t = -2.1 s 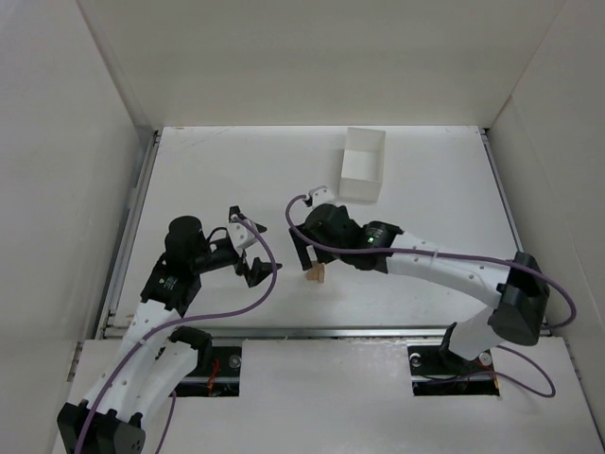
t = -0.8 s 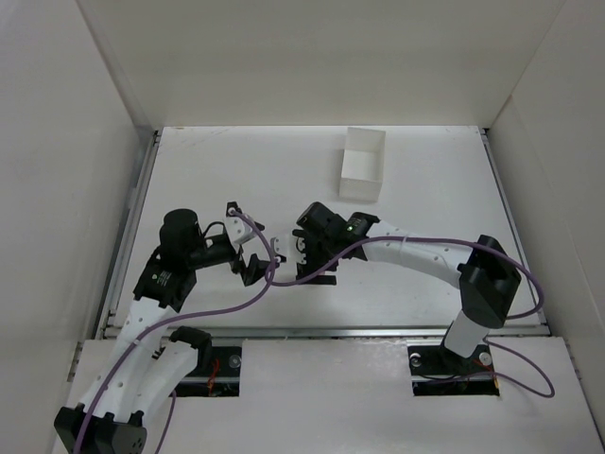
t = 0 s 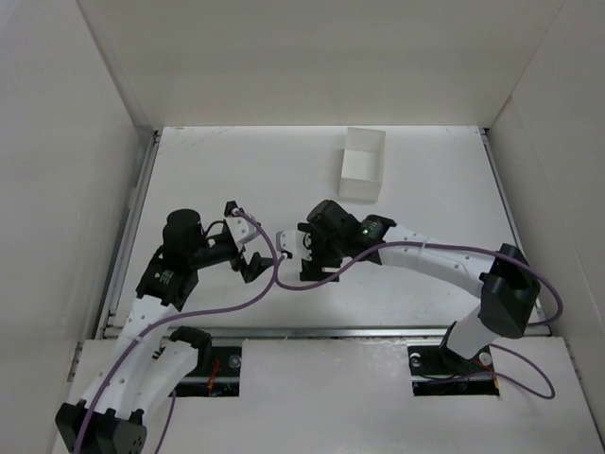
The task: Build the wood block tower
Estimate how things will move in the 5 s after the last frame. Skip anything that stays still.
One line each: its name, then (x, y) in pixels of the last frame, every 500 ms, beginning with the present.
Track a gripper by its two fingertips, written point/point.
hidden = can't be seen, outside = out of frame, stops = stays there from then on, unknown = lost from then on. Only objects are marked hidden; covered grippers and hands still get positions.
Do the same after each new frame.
dark red wooden roof block: hidden hidden hidden hidden hidden (320, 246) (320, 246) (320, 246) (320, 246) (327, 232) (334, 222)
robot's left gripper: (261, 224)/(277, 259) (228, 207)/(260, 233) (231, 206)/(263, 228) (233, 206)/(265, 228) (234, 206)/(265, 228) (235, 204)/(266, 227) (233, 188)/(265, 210) stops
robot's right gripper: (317, 275)/(315, 245) (317, 277)/(315, 250) (317, 278)/(314, 258) (317, 273)/(315, 260) (318, 280)/(314, 254) (313, 244)/(318, 208) (328, 228)/(336, 203) (324, 246)/(328, 221) (315, 252)/(321, 229) (322, 232)/(325, 227) (327, 218)/(330, 214)

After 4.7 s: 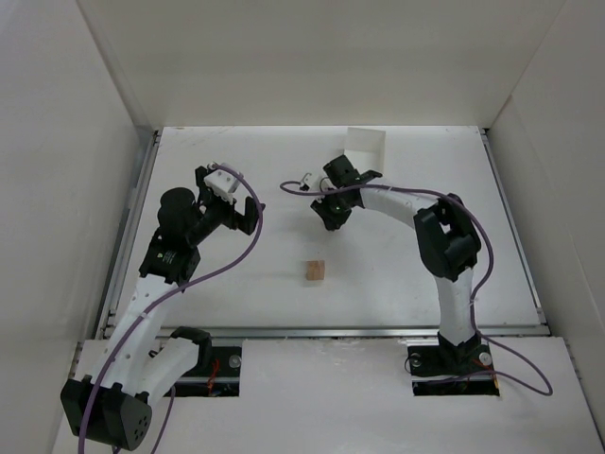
dark red wooden roof block: (331, 226) (336, 219) (332, 190) (313, 192) (290, 202) (286, 206) (285, 210) (285, 210) (284, 210) (285, 216) (293, 226)
robot's left gripper: (232, 183)/(264, 204) (238, 186)/(268, 208) (263, 182)/(282, 220) (274, 173)/(285, 218) (278, 183)/(285, 226) (281, 187)/(289, 229) (285, 194)/(290, 225) (286, 203)/(289, 220) (286, 205)/(288, 217) (286, 208)/(288, 220) (285, 224)/(287, 235)
robot's right gripper: (327, 228)/(330, 223) (330, 219)/(333, 216) (334, 177)/(335, 174) (314, 194)/(314, 190) (286, 199)/(288, 198) (283, 201)/(285, 201) (281, 207)/(284, 207) (281, 207)/(283, 207) (280, 209)/(283, 209) (276, 209)/(289, 210) (351, 189)/(371, 199)

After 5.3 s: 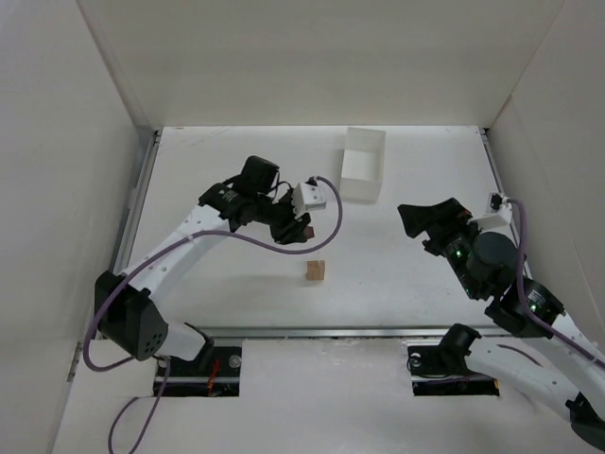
dark red wooden roof block: (308, 232) (318, 255) hidden hidden hidden hidden hidden hidden hidden hidden hidden
robot's left gripper: (305, 230)/(307, 239) (318, 249)/(319, 258) (315, 261)/(316, 270) stops
robot's right gripper: (400, 205)/(421, 218) (405, 215)/(429, 228) (403, 217)/(428, 230) (405, 218)/(430, 231) (408, 218)/(433, 231) (409, 218)/(434, 231) stops

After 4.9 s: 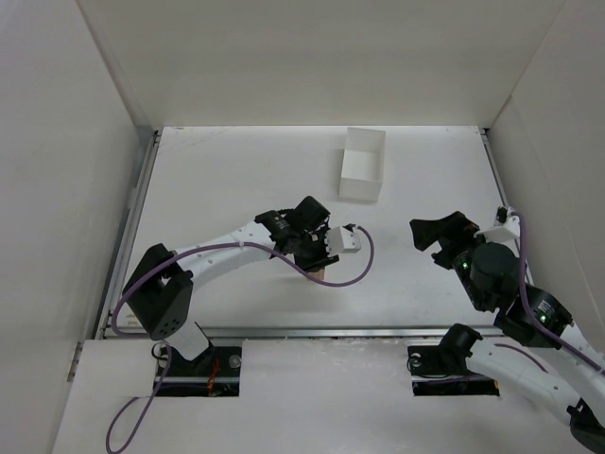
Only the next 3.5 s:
robot's left gripper: (316, 260)/(318, 269) (316, 259)/(318, 270) (315, 256)/(318, 272) (315, 253)/(318, 269) (316, 254)/(319, 270) (315, 237)/(321, 256) (205, 201)/(239, 226) (160, 229)/(200, 241)
robot's right gripper: (413, 220)/(438, 233) (413, 220)/(438, 233) (413, 220)/(438, 233) (415, 220)/(439, 233) (416, 220)/(440, 234) (402, 223)/(430, 235) (419, 224)/(451, 236) (422, 221)/(457, 231)

